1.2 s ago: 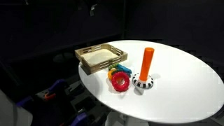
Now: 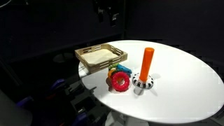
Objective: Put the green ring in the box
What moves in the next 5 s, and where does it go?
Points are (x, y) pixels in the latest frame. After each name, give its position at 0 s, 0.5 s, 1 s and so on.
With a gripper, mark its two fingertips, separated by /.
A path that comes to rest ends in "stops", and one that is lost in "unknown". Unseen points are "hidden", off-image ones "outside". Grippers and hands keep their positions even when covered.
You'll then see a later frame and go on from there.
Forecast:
dark green ring: (117, 72) (117, 72) (117, 72) (117, 72) (117, 72) (117, 72) (117, 72) (117, 73) (117, 72) (117, 67) (114, 57)
gripper: (112, 26)/(102, 23) (123, 38)/(112, 36) (125, 41)/(113, 38) (124, 50)/(112, 47) (123, 61)/(112, 56) (122, 70)/(112, 63) (124, 73)/(115, 67) (123, 77)/(116, 72) (121, 73)/(119, 72) (121, 68)/(120, 67) (117, 56)/(116, 55)

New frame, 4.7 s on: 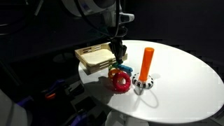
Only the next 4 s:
dark green ring: (117, 64) (112, 54) (108, 47) (105, 51) (103, 56) (103, 62) stops
gripper: (120, 64)/(119, 63) (115, 53)/(114, 52) (109, 47)/(109, 46) (106, 51)/(105, 51) (104, 55)/(102, 53) (106, 56)/(102, 51) (111, 54)/(105, 50) (117, 45)/(109, 42) (119, 41)/(110, 38)

